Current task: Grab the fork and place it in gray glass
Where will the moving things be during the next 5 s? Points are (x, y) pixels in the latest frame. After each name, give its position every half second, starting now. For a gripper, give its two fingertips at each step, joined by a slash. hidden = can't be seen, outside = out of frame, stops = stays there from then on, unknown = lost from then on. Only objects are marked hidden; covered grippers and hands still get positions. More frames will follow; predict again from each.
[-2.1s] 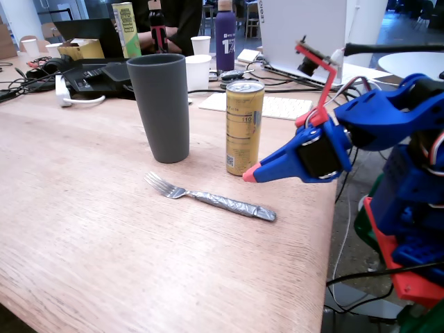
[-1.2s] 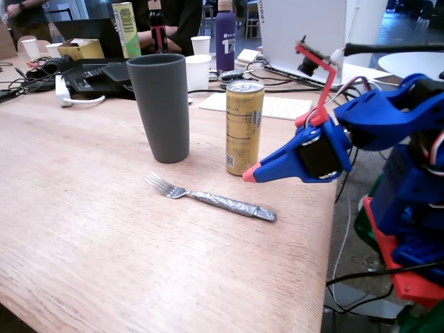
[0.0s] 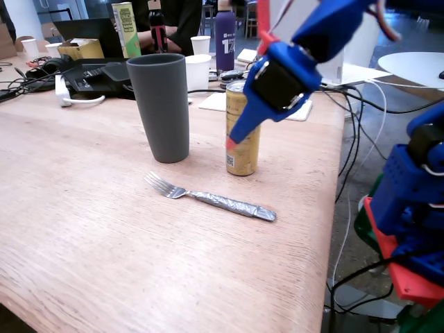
metal fork with taped handle: (211, 198) (211, 198) (211, 198) (213, 197) (222, 187) (221, 156) (196, 69) (173, 1) (162, 1) (135, 37) (148, 86)
gripper: (228, 148)/(228, 148) (212, 186)/(212, 186) (227, 192)/(245, 175) (224, 198)/(243, 180) (222, 198)/(225, 195) (223, 177)/(225, 174) (207, 87)/(209, 86) outside outside (131, 47)/(134, 46) (138, 48)/(164, 40)

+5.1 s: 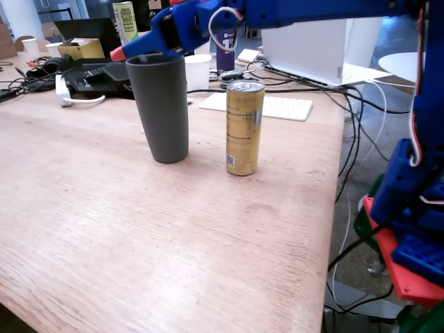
gripper: (139, 48)/(165, 40) (127, 65)/(151, 50) (200, 141)/(200, 141) (238, 181)/(238, 181) (246, 184)/(246, 184) stops

